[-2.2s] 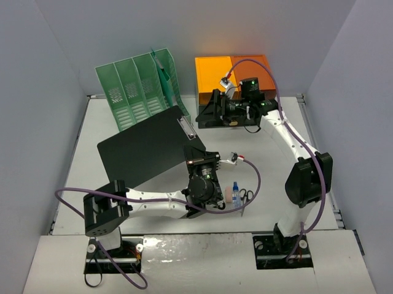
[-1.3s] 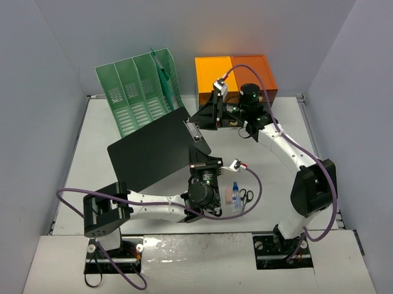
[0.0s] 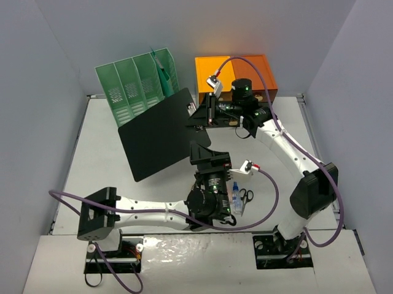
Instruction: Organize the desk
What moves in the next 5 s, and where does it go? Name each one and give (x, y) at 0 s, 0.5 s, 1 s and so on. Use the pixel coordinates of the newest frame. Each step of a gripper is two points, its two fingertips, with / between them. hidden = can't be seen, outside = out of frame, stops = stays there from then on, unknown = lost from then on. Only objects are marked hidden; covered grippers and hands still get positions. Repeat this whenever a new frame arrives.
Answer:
black clipboard: (164, 134) (160, 116) (157, 99) (156, 95) (162, 91) (170, 88) (171, 87) (160, 93) (159, 93) (159, 95) (165, 89)
robot's left gripper: (191, 141)/(197, 153) (72, 112)/(104, 110) (45, 118)/(80, 110) (46, 128)/(73, 115) (63, 113)/(98, 106) (56, 93)/(94, 90) (61, 101)/(97, 97) (60, 107)/(96, 102) (58, 109)/(94, 104) (62, 109)/(98, 105) (71, 108)/(106, 105)
robot's right gripper: (185, 124)/(186, 124) (187, 113)/(187, 113) (175, 94)/(176, 94) (170, 95)/(171, 95) (173, 88)/(173, 88) (180, 89)/(181, 89) (178, 88)/(179, 88) (164, 98)/(166, 97) (166, 96)/(167, 96) (169, 99)/(170, 99) (174, 90)/(175, 89)

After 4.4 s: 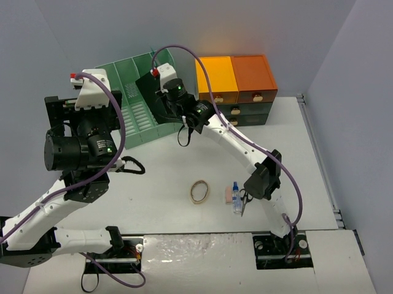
black clipboard: (158, 96) (163, 90) (167, 87) (164, 89) (158, 90) (157, 91) (158, 93) (158, 93) (155, 94) (154, 100) (154, 100)
robot's left gripper: (61, 109)/(97, 105) (70, 109)/(105, 105) (73, 108)/(108, 105) (75, 108)/(109, 106) (77, 109)/(110, 107) (77, 109)/(111, 107) (78, 109)/(112, 106) (86, 106)/(118, 104) (86, 105)/(118, 104) (87, 106)/(119, 104) (91, 106)/(123, 105)
robot's right gripper: (168, 99)/(169, 98) (173, 91)/(175, 90) (174, 94)/(175, 94) (170, 97)/(171, 96) (166, 95)/(167, 94) (164, 97)/(165, 97) (163, 103)/(164, 102) (164, 95)/(165, 95) (155, 97)/(157, 96) (148, 105)/(164, 97) (148, 105)/(164, 97)

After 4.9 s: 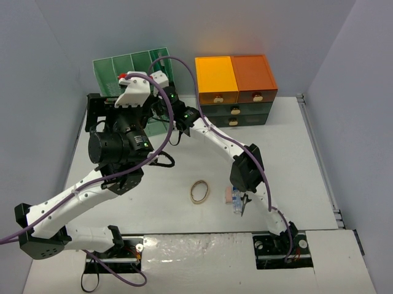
robot's left gripper: (90, 107)/(121, 105) (107, 104)/(141, 111) (95, 82)/(133, 95) (120, 89)/(148, 101) (112, 113)/(138, 117) (117, 125)/(141, 130) (119, 134)/(142, 139) (133, 143)/(153, 152) (145, 144)/(163, 155) (159, 133)/(177, 144) (157, 131)/(173, 139)
robot's right gripper: (148, 105)/(164, 97) (148, 103)/(164, 95) (149, 105)/(165, 97) (150, 105)/(166, 97) (155, 104)/(171, 96) (155, 100)/(173, 93) (155, 83)/(174, 78) (172, 59)/(194, 56) (189, 54)/(211, 53) (193, 58)/(215, 57) (198, 63)/(213, 61)

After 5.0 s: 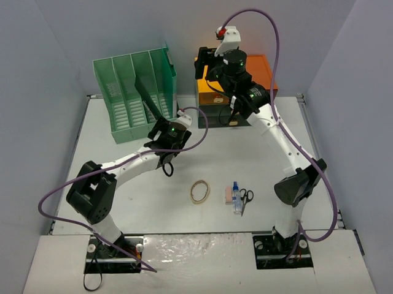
black clipboard: (150, 103) (151, 102) (154, 95) (152, 91) (153, 90) (153, 89) (150, 87) stops
robot's left gripper: (157, 131)/(173, 140) (162, 128)/(164, 129) (162, 124)/(162, 124) (161, 116)/(161, 116) (159, 116)/(159, 116) (156, 105)/(156, 105) (148, 89)/(148, 89) (142, 91)/(156, 91) (137, 86)/(158, 88) (153, 106)/(175, 111) (162, 110)/(183, 116)
robot's right gripper: (198, 62)/(214, 61) (200, 67)/(212, 65) (199, 69)/(211, 68) (198, 71)/(210, 69) (199, 71)/(211, 68) (197, 73)/(210, 70) (200, 73)/(212, 70) (199, 78)/(218, 73) (212, 76)/(236, 74) (250, 87)/(270, 90) (267, 92)/(281, 100)

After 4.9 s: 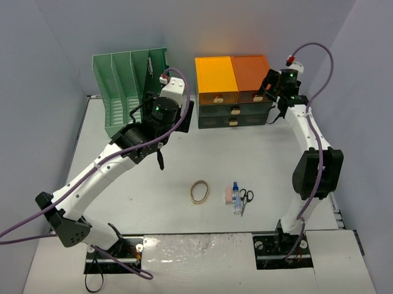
small transparent drawer: (254, 89) (254, 89) (254, 89) (254, 89) (254, 89) (254, 89) (254, 89) (255, 93) (257, 101) (258, 105) (258, 105)
robot's left gripper: (161, 110)/(183, 115) (161, 114)/(182, 120) stops
robot's right gripper: (263, 90)/(279, 96) (256, 106)/(263, 116) (265, 87)/(265, 96) (264, 91)/(262, 100) (262, 92)/(260, 100) (260, 95)/(258, 104) (255, 94)/(255, 99) (255, 99)/(255, 102) (256, 111)/(257, 114) (255, 117)/(257, 122) (248, 128)/(255, 139)

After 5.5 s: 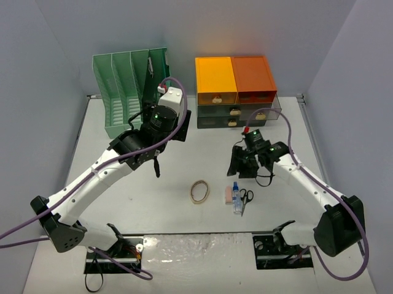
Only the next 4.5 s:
beige tape roll: (199, 192) (199, 192) (191, 188) (211, 149) (232, 107) (253, 96) (252, 98) (251, 102) (247, 103) (247, 102)
robot's left gripper: (159, 119)/(181, 125) (152, 118)/(174, 123) (145, 117)/(168, 121) (145, 117)/(168, 121) (147, 119)/(169, 123) (147, 120)/(169, 124) (147, 120)/(169, 124) (155, 103)/(177, 106) (190, 72)/(206, 69) (204, 84)/(218, 81)
robot's right gripper: (231, 173)/(239, 175) (208, 196)/(215, 196) (200, 185)/(200, 185) (193, 158)/(194, 158) (242, 101)/(242, 101) (262, 101)/(262, 101) (261, 103)/(261, 103) (259, 100)/(261, 103) (260, 99)/(264, 104) (269, 101)/(274, 107)

